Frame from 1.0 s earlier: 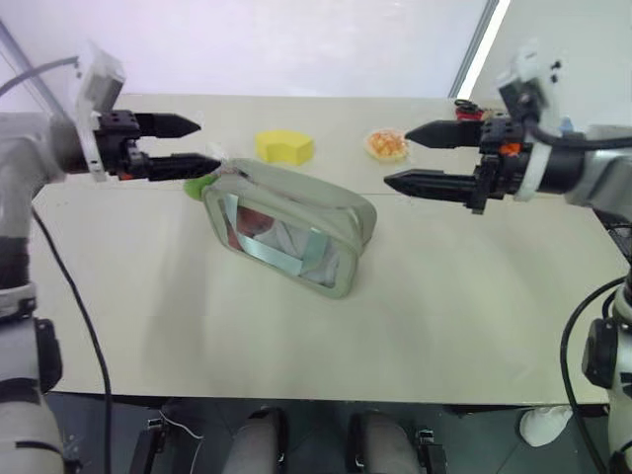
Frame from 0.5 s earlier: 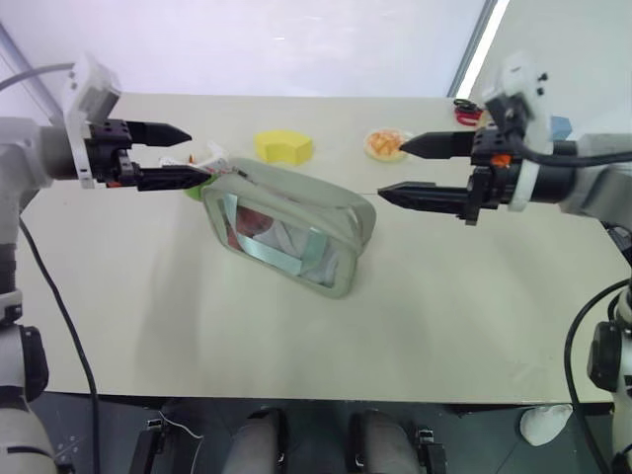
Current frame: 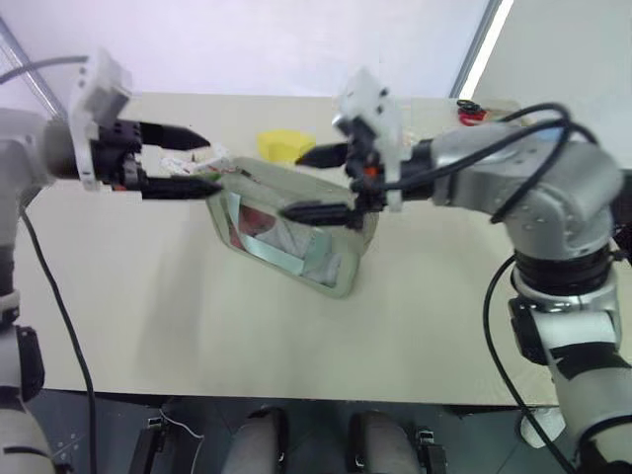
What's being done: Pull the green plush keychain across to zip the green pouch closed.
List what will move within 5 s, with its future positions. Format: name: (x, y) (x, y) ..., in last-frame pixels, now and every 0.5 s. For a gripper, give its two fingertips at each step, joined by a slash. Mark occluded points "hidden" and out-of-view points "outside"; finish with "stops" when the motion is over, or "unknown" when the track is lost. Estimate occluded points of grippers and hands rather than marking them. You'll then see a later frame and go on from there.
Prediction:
green zippered pouch: (289, 226) (285, 221) (283, 212) (280, 203) (278, 196) (278, 196) (272, 194) stops
green plush keychain: (200, 184) (196, 180) (195, 179) (193, 178) (192, 177) (190, 177) (187, 176) (186, 177) (189, 170) (209, 154) (248, 155)
left gripper: (211, 143)/(224, 188) (225, 155)/(240, 199) (199, 147)/(217, 181) (173, 138)/(195, 162) (153, 135)/(178, 150) (174, 173)/(199, 192) (189, 171)/(201, 179) (191, 170)/(197, 176) (187, 161)/(193, 169) (206, 145)/(214, 157) (241, 141)/(256, 175)
right gripper: (294, 162)/(278, 212) (307, 201)/(299, 217) (316, 188)/(310, 212) (325, 174)/(320, 206) (330, 166)/(326, 203) (329, 182)/(325, 191) stops

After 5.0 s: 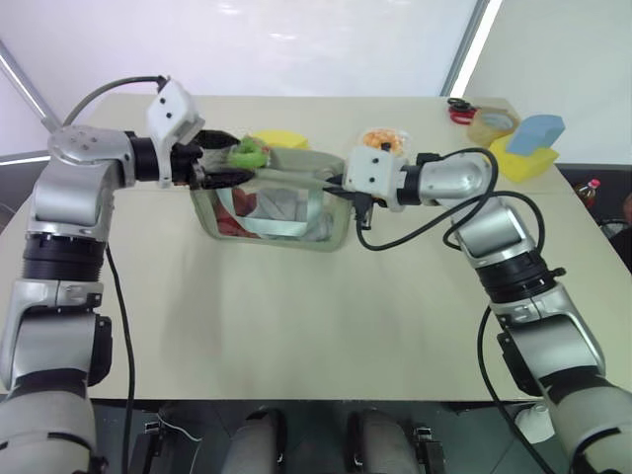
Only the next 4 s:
green zippered pouch: (271, 198) (272, 198) (273, 198) (274, 199) (275, 198) (278, 198) (283, 196) stops
green plush keychain: (248, 155) (252, 154) (254, 150) (255, 148) (258, 148) (268, 142) (391, 150) (375, 220) (381, 208)
left gripper: (241, 141)/(256, 175) (200, 171)/(216, 205) (213, 182)/(220, 190) (215, 184)/(220, 187) (217, 185)/(221, 188) (218, 186)/(223, 189) (221, 186)/(226, 189) (223, 187)/(230, 193) (210, 180)/(225, 199)
right gripper: (325, 180)/(321, 189) (327, 180)/(323, 189) (326, 179)/(322, 193) (302, 122)/(295, 170) (257, 136)/(250, 180) (272, 149)/(269, 160) (392, 158)/(390, 165) (372, 224)/(367, 232) (401, 199)/(387, 218)

